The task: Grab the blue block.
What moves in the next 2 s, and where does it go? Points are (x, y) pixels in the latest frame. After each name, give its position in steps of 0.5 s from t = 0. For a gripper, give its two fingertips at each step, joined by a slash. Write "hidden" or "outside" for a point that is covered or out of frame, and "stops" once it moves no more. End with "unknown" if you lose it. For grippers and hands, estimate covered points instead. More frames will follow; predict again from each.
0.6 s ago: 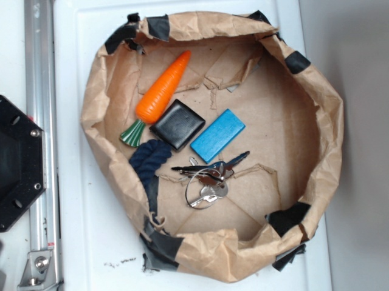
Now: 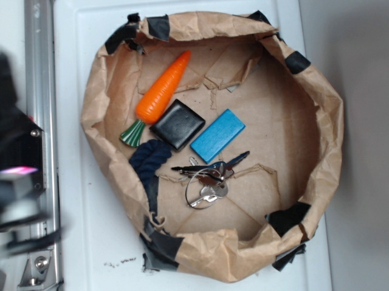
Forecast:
blue block: (218, 136) (218, 136) hidden (219, 144) (220, 145)
black robot gripper: outside (135, 107)/(166, 149) (183, 114)/(208, 152) (217, 128)/(231, 157) (222, 130)/(231, 158)

